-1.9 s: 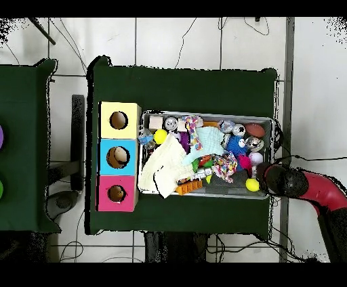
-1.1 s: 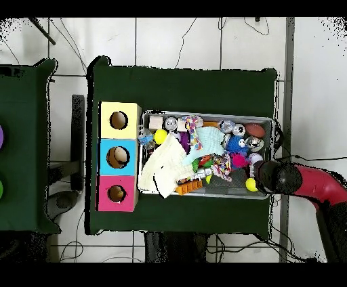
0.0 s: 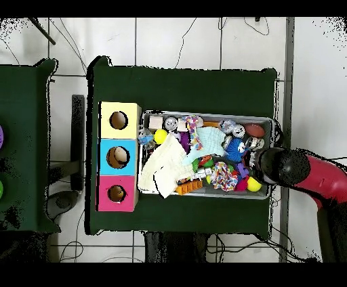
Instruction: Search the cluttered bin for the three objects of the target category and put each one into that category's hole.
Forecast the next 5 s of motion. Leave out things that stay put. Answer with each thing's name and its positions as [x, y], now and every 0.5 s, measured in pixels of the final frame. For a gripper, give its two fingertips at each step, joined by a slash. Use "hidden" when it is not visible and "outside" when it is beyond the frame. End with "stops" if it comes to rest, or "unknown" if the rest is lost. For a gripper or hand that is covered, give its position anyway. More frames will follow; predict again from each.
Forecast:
gripper: [249, 157]/[260, 158] [246, 159]/[256, 161] [239, 159]/[249, 161] [225, 155]/[235, 156] [222, 151]/[232, 153] [223, 151]/[232, 153] [226, 151]/[235, 154] [237, 153]/[246, 157] [244, 148]/[244, 148] [245, 148]/[245, 148] [242, 149]/[242, 149]

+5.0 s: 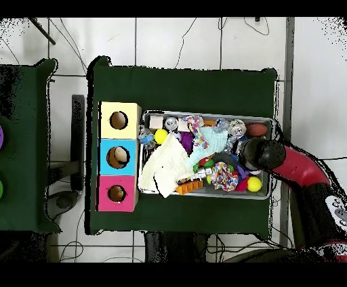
light blue cloth: [208, 143] [208, 143] [208, 143] [208, 143] [208, 143] [207, 143] [205, 141] [204, 140] [200, 138] [194, 135] [192, 132]
multicolored fabric strip: [197, 132] [197, 132] [197, 132] [197, 132] [197, 132] [197, 132] [195, 132] [194, 131] [190, 131] [179, 131] [175, 130]
blue spiky ball with eyes: [237, 154] [239, 148] stops
gripper: [241, 149]/[241, 149] [234, 151]/[234, 151] [232, 158]/[232, 158] [229, 159]/[239, 162] [230, 153]/[240, 155] [218, 152]/[228, 155] [212, 150]/[222, 153] [213, 148]/[222, 151] [209, 141]/[218, 145] [198, 133]/[207, 137] [195, 131]/[204, 135]

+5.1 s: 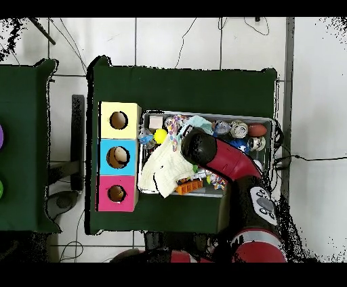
light blue cloth: [192, 132] [188, 130] [184, 129] [184, 129] [183, 129] [178, 127] [177, 130] stops
gripper: [194, 130]/[204, 135] [188, 130]/[197, 134] [183, 129]/[191, 134] [182, 129]/[190, 134] [180, 129]/[189, 135] [179, 132]/[188, 138] [183, 133]/[192, 139] [186, 139]/[186, 139] [186, 139]/[186, 139] [184, 146]/[185, 146] [190, 149]/[190, 150]

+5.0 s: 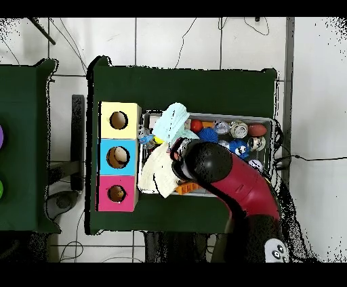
gripper: [190, 149]/[190, 150] [176, 159]/[176, 159] [160, 168]/[161, 168] [158, 168]/[158, 168] [142, 170]/[143, 171] [141, 173]/[142, 173] [143, 172]/[143, 172] [142, 169]/[142, 170] [137, 169]/[138, 170] [133, 175]/[134, 175] [135, 185]/[136, 185]

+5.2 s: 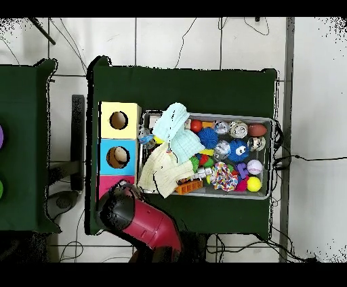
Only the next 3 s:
gripper: [136, 187]/[136, 188] [131, 189]/[131, 189] [122, 191]/[123, 192] [119, 189]/[127, 197] [125, 187]/[133, 195] [146, 183]/[153, 191] [163, 177]/[170, 186]

